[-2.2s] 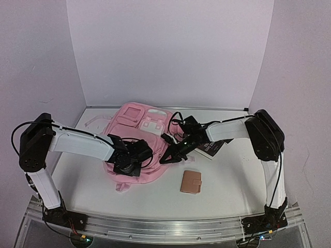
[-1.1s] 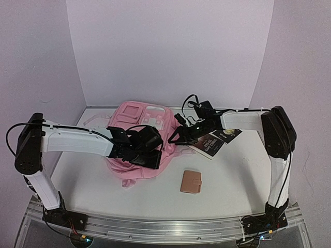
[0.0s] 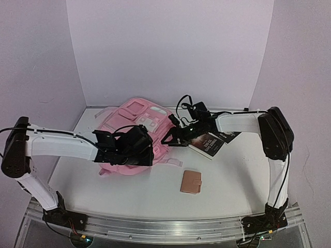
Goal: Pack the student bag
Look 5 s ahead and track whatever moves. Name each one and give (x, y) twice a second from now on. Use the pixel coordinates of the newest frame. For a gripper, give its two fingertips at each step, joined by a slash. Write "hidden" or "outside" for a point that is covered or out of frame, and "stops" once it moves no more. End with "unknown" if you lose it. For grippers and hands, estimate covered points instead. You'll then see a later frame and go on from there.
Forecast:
left gripper: (152, 156)/(149, 160) (157, 154)/(154, 158) (155, 154)/(152, 156) (153, 153)/(151, 156) (145, 158)/(143, 160) (146, 161)/(144, 163) (151, 161)/(149, 163) (154, 159)/(152, 161) (153, 159)/(151, 160) (141, 160)/(139, 161) (155, 158)/(153, 160)
right gripper: (161, 142)/(169, 145) (159, 141)/(164, 148) (157, 140)/(163, 147) (156, 139)/(162, 146) (154, 139)/(160, 145) (157, 135)/(164, 141) (159, 137)/(165, 143) (156, 148)/(159, 152) (155, 149)/(157, 151) (160, 143)/(161, 145) (171, 132)/(178, 138)

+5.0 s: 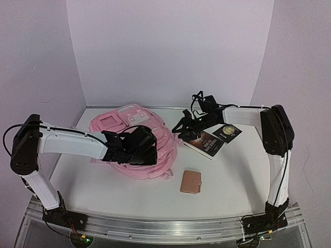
left gripper: (155, 158)/(153, 160) (155, 158)/(154, 160) (154, 158)/(152, 160) (146, 159)/(144, 161) (143, 163)/(141, 165) (149, 160)/(147, 162) (150, 160)/(148, 162) (129, 157)/(127, 159) (115, 148)/(114, 149) (108, 133)/(107, 135) (115, 129)/(116, 134)
right gripper: (172, 131)/(178, 137) (159, 145)/(165, 149) (157, 147)/(162, 151) (159, 146)/(160, 148) (162, 139)/(168, 145) (159, 149)/(167, 156) (158, 147)/(162, 150) (159, 148)/(161, 150) (156, 147)/(158, 149) (141, 150)/(147, 154) (161, 146)/(168, 148)

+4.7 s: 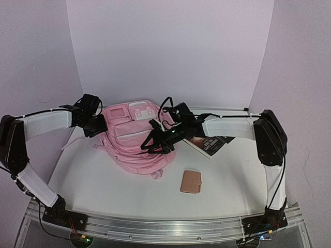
Three Days to See book: (202, 141) (202, 141) (202, 140) (201, 140) (198, 142) (194, 145) (195, 147) (195, 149) (195, 148) (197, 141) (199, 135)
left gripper: (107, 129)/(105, 131) (121, 129)/(123, 136) (130, 128)/(134, 139) (128, 127)/(133, 138) (135, 126)/(140, 136) (163, 114)/(170, 123) (177, 120)/(183, 129) (184, 128)/(189, 135) (188, 133)/(190, 136) (193, 126)/(193, 128) (196, 118)/(195, 120)
right gripper: (141, 148)/(148, 152) (174, 144)/(182, 145) (197, 143)/(204, 143) (200, 147)/(203, 149) (200, 138)/(203, 140) (198, 136)/(199, 137) (196, 138)/(198, 140) (193, 143)/(195, 144) (204, 114)/(214, 117) (210, 115)/(219, 120) (214, 124)/(220, 129)

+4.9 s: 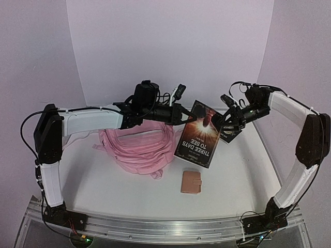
pink backpack: (138, 136) (138, 136) (138, 136) (138, 136) (138, 136) (138, 136) (140, 136) (148, 135) (156, 134) stops
Three Days to See book: (200, 134) (196, 140) (187, 113) (176, 108) (159, 106) (143, 105) (130, 106) (128, 112) (126, 118) (122, 124) (112, 130)
left gripper: (197, 117)/(195, 119) (192, 122)/(191, 124) (163, 128)/(174, 136) (167, 128)/(175, 133) (153, 127)/(159, 131) (139, 126)/(141, 129) (127, 125)/(128, 129) (124, 130)/(125, 134) (120, 135)/(123, 139) (115, 140)/(118, 144) (107, 145)/(109, 148)
right gripper: (215, 123)/(221, 129) (209, 126)/(212, 129) (202, 99)/(204, 102) (191, 94)/(194, 97) (183, 100)/(189, 103) (176, 106)/(184, 109) (172, 111)/(181, 114) (179, 116)/(185, 118) (186, 120)/(189, 122) (187, 126)/(189, 127) (177, 131)/(184, 133)

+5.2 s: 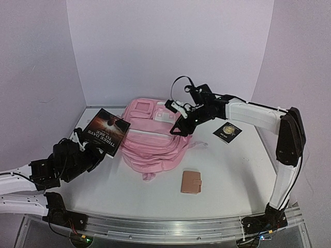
pink backpack: (156, 135) (154, 135) (155, 134) (156, 132) (157, 130) (158, 128) (158, 129) stops
Three Days to See book: (105, 133) (98, 136) (105, 135) (111, 133) (118, 138) (128, 146) (143, 135) (146, 126) (149, 117) stops
left gripper: (101, 147)/(104, 150) (96, 149)/(98, 152) (100, 148)/(102, 151) (103, 147)/(106, 151) (109, 152)/(111, 156) (117, 158)/(118, 162) (135, 146)/(137, 150) (144, 135)/(145, 138) (152, 124)/(153, 128) (149, 125)/(154, 130) (148, 127)/(157, 134)
right gripper: (170, 132)/(181, 135) (151, 158)/(158, 160) (151, 155)/(158, 157) (151, 151)/(157, 154) (155, 127)/(159, 129) (159, 102)/(161, 104) (153, 108)/(156, 110) (150, 110)/(152, 113) (147, 113)/(149, 115) stops

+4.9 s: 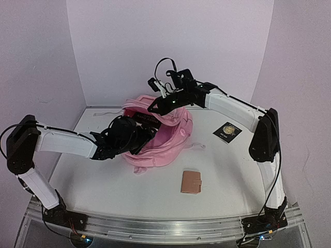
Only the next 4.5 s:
black booklet with gold emblem: (228, 132) (228, 132) (228, 132) (225, 132) (218, 132) (210, 133) (201, 139) (196, 143) (198, 146) (202, 147)
left gripper: (146, 126)/(155, 133) (153, 130)/(161, 138) (155, 131)/(163, 139) (155, 132)/(162, 139) (152, 132)/(159, 139) (149, 133)/(157, 139) (149, 133)/(157, 139) (147, 134)/(155, 141) (147, 136)/(155, 142) (148, 137)/(156, 143)
right gripper: (148, 109)/(149, 111) (162, 121)/(175, 125) (201, 121)/(216, 129) (222, 123)/(236, 131) (213, 126)/(226, 130) (204, 130)/(215, 130) (194, 137)/(204, 136) (193, 137)/(200, 138) (202, 138)/(205, 139) (209, 140)/(212, 140)

